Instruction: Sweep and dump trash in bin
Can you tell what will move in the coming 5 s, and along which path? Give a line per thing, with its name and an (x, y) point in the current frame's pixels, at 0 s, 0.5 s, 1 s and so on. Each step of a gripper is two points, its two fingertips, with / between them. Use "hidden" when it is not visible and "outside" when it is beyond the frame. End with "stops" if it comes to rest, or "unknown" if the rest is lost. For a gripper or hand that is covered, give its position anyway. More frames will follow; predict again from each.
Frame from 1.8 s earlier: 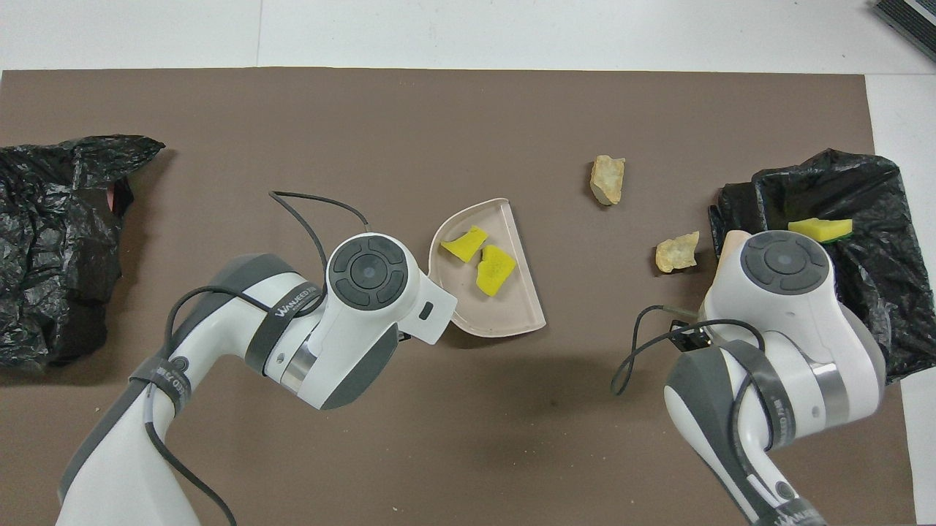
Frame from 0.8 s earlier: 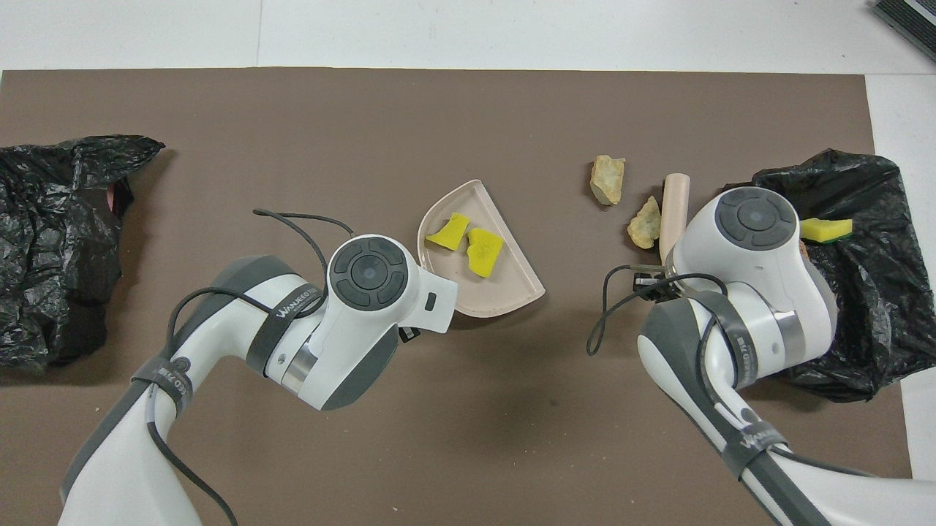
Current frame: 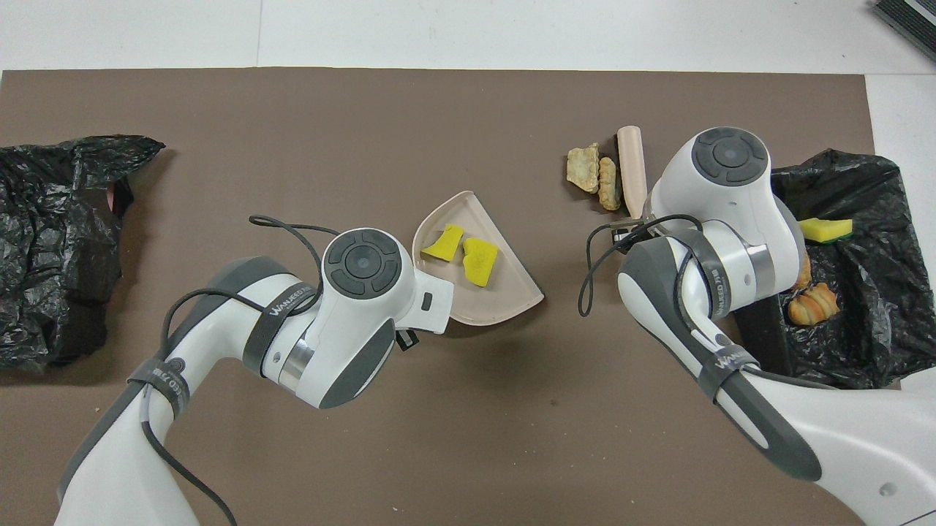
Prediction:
beige dustpan: (467, 267) (465, 269) (464, 266) (465, 262) (453, 254) (428, 241) (378, 225) (289, 219) (177, 218) (61, 252) (20, 253)
beige hand brush: (639, 213) (616, 218) (528, 266) (524, 289) (533, 309) (526, 335) (504, 373) (473, 402) (445, 421) (439, 430) (437, 434)
yellow sponge wedge: (443, 244) (440, 244) (441, 247) (445, 257) (436, 243) (410, 229) (361, 212) (273, 203) (162, 200) (42, 231) hidden
yellow sponge chunk: (480, 262) (477, 262) (465, 268) (462, 277) (449, 271) (419, 258) (366, 243) (276, 236) (164, 235) (44, 267) hidden
pale ridged pastry piece: (582, 168) (562, 169) (467, 219) (470, 240) (469, 227) (444, 214) (397, 200) (312, 194) (205, 194) (89, 227) hidden
golden croissant piece: (608, 183) (584, 188) (489, 252) (485, 275) (483, 269) (456, 259) (404, 248) (316, 244) (205, 245) (87, 281) hidden
robot's left gripper: (396, 318)/(387, 303) (397, 321)/(387, 306) (401, 322)/(391, 308) (404, 311)/(395, 295) (382, 295)/(374, 279) (355, 278)/(349, 261) (287, 252)/(283, 234) (178, 231)/(177, 212) (57, 243)/(57, 222) outside outside
robot's right gripper: (649, 249)/(635, 251) (600, 267)/(586, 272) (549, 314)/(536, 322) (571, 344)/(556, 352) (562, 366)/(546, 372) (553, 396)/(535, 398) (513, 435)/(496, 435) (472, 467)/(455, 467) (455, 474)/(439, 475) (449, 486)/(432, 487) (443, 488)/(427, 488)

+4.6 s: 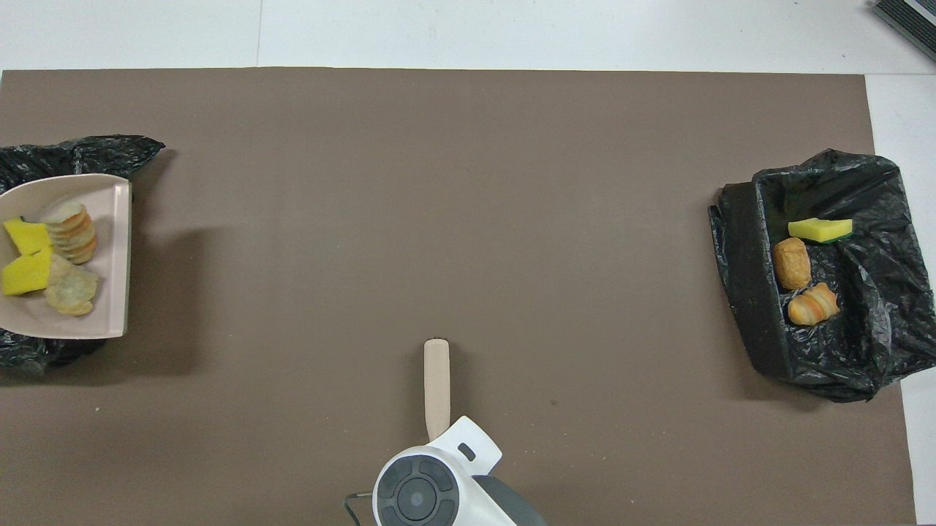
beige dustpan: (44, 257) (16, 252) hidden hidden hidden hidden hidden (25, 235) (56, 234) (156, 228) (328, 237)
pale ridged pastry piece: (72, 232) hidden hidden (48, 216) (48, 216) (48, 216) (48, 216) (48, 216) hidden (48, 216) hidden
golden croissant piece: (70, 286) hidden hidden (20, 283) (20, 283) (20, 283) (20, 283) (20, 283) (20, 283) (20, 283) hidden
robot's left gripper: outside outside outside outside outside outside outside outside outside (110, 260)/(106, 238) (257, 291)/(246, 273)
robot's right gripper: (448, 486)/(432, 487) (444, 488)/(428, 489) (453, 491)/(425, 492) (455, 461)/(413, 460) (493, 387)/(443, 382) (554, 320)/(491, 314) (627, 281)/(559, 272) (706, 260)/(633, 246) (778, 251)/(698, 232) (799, 243)/(718, 225) (803, 245)/(723, 226)

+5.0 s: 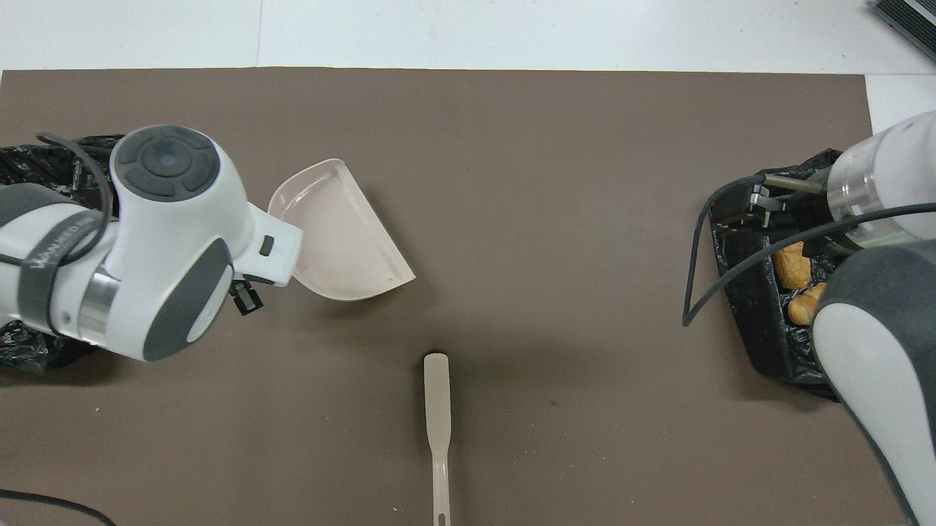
beige dustpan: (328, 237) (426, 232) (440, 234) (448, 235) stops
robot's left gripper: (257, 291)/(246, 273) (387, 307)/(372, 295) (430, 303)/(413, 297) (438, 306)/(415, 302) (438, 297)/(384, 289) (352, 245)/(295, 249) (251, 213)/(190, 214) (135, 210)/(64, 204) (71, 240)/outside (62, 261)/outside (64, 265)/outside
robot's right gripper: (803, 245)/(723, 226) (807, 245)/(728, 225) (806, 245)/(726, 226) (806, 245)/(726, 226) (820, 244)/(741, 222) (821, 244)/(742, 222) (823, 242)/(744, 221) (832, 227)/(752, 213) stops

